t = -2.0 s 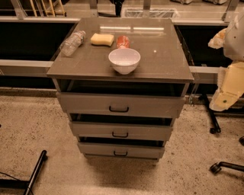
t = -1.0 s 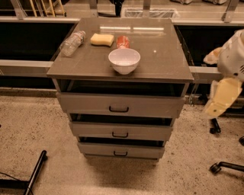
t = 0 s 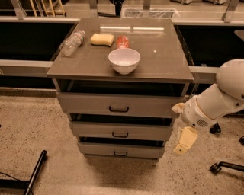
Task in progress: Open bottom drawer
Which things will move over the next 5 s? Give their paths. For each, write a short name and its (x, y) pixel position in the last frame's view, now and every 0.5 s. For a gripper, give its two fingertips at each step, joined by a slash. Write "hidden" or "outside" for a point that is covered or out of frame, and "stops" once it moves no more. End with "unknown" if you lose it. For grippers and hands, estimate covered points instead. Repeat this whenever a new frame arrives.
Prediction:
robot gripper with yellow fingers: (172, 109)/(174, 152) (167, 117)/(166, 162) (159, 127)/(157, 170) (156, 128)/(155, 170) (145, 136)/(149, 177) (137, 145)/(145, 184) (137, 144)/(144, 182) (140, 141)/(145, 177) (143, 142)/(145, 175) (145, 143)/(146, 174) (150, 141)/(149, 172)

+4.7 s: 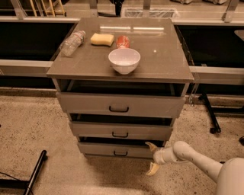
robot gripper with yellow fingers: (146, 143)/(146, 174) (152, 141)/(150, 171) (156, 141)/(152, 168) (150, 141)/(149, 168) (148, 141)/(148, 169) (147, 141)/(147, 170) (146, 141)/(147, 171) (147, 142)/(147, 171) (146, 144)/(146, 169) (146, 145)/(146, 161) (145, 145)/(146, 162)

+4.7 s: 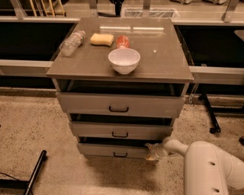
grey drawer with black handle: (121, 149) (121, 151) (121, 153) (120, 154) (120, 154) (120, 154) (120, 158) (119, 161) stops
robot gripper with yellow fingers: (146, 145)/(146, 158) (145, 145)/(146, 164) (145, 146)/(146, 169) (146, 144)/(147, 172) (144, 146)/(145, 173) (144, 152)/(144, 174) (144, 163)/(144, 174) (144, 164)/(145, 178) (145, 161)/(145, 181) (146, 157)/(147, 185) (146, 160)/(148, 193)

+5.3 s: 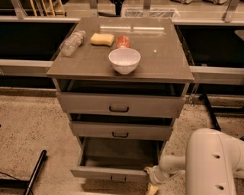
grey drawer with black handle: (119, 161) (119, 163) (119, 165) (119, 166) stops
robot gripper with yellow fingers: (145, 169)/(146, 193) (145, 174)/(146, 192) (145, 178)/(147, 192) (145, 181)/(147, 193) (143, 180)/(146, 193) (144, 172)/(150, 193) (143, 168)/(149, 190) (142, 167)/(146, 181) (143, 167)/(144, 173) (145, 171)/(146, 176) (146, 175)/(147, 179)

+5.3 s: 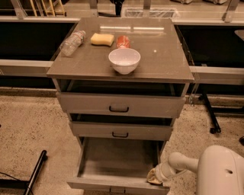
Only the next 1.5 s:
robot gripper with yellow fingers: (148, 178)/(148, 181) (147, 179)/(148, 184) (147, 181)/(147, 189) (150, 171)/(154, 193)

